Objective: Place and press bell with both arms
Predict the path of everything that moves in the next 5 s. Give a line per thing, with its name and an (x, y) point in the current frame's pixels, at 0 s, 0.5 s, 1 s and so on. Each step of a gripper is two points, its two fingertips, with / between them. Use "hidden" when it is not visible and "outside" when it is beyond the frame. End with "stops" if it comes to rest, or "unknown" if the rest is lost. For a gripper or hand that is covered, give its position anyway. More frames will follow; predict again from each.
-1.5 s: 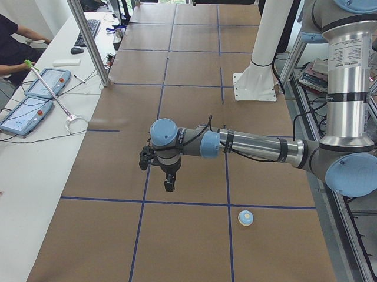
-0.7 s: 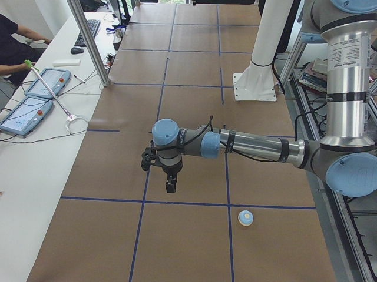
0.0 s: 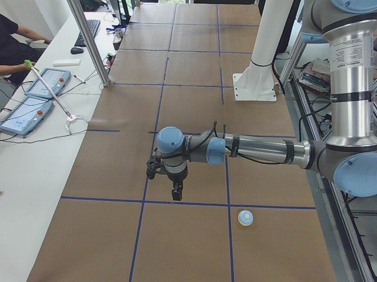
robot's left gripper: (179, 198)/(182, 178) (179, 197)/(182, 177) (176, 193)/(180, 174) (182, 195)/(187, 177) (205, 206)/(207, 188) (226, 215)/(227, 197) (237, 221)/(237, 203) (243, 224)/(244, 205) (244, 226)/(245, 207) (246, 228)/(246, 211) (241, 218)/(242, 205)

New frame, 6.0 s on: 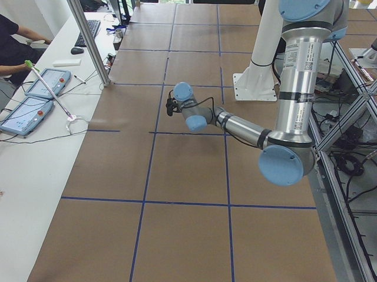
small blue and white bell: hidden (185, 91) (183, 89) (179, 85) (175, 81) stops
robot's left gripper: (191, 121)/(191, 110) (186, 101)/(185, 92) (180, 90)/(180, 82) (177, 85)/(176, 78) (175, 85)/(175, 79) (176, 86)/(176, 80) (177, 87)/(177, 80) (174, 82)/(174, 74) (166, 70)/(166, 59) (169, 78)/(167, 65) (173, 88)/(171, 74)
robot's right gripper: (195, 3)/outside (194, 3)/outside (194, 2)/outside (195, 2)/outside (195, 3)/outside (195, 3)/outside (195, 3)/outside (194, 4)/(192, 1) (184, 15)/(185, 12) (180, 35)/(181, 31) (173, 63)/(177, 59)

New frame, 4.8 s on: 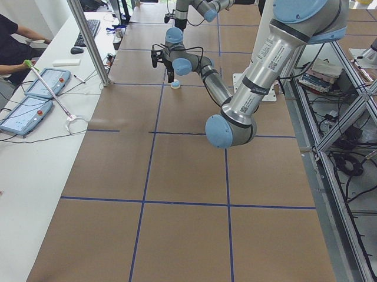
robot's left gripper: (170, 83)/(169, 70) (174, 89)/(173, 76) (175, 90)/(173, 76) (175, 89)/(173, 76) (175, 89)/(173, 76) (175, 89)/(173, 76) (175, 89)/(173, 76) (176, 99)/(175, 85) (172, 129)/(176, 114) (165, 168)/(175, 152) (183, 187)/(189, 168)
robot's right gripper: (177, 49)/(180, 44) (170, 73)/(173, 71) (172, 77)/(172, 77) (176, 80)/(176, 80) (176, 81)/(176, 81) (175, 77)/(175, 77) (178, 53)/(178, 53) (180, 31)/(181, 30) (182, 9)/(184, 6) outside outside

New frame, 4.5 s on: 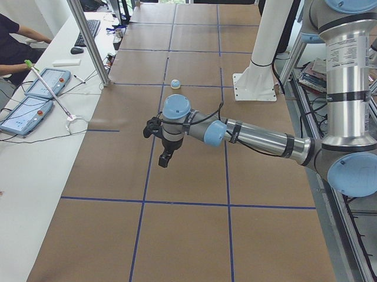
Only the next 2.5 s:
robot's left gripper: (165, 166)/(175, 150) (182, 187)/(189, 168) (193, 187)/(196, 167) (199, 191)/(201, 171) (197, 191)/(199, 171) (201, 189)/(202, 169)
robot's right gripper: outside outside (196, 4)/(194, 0) stops

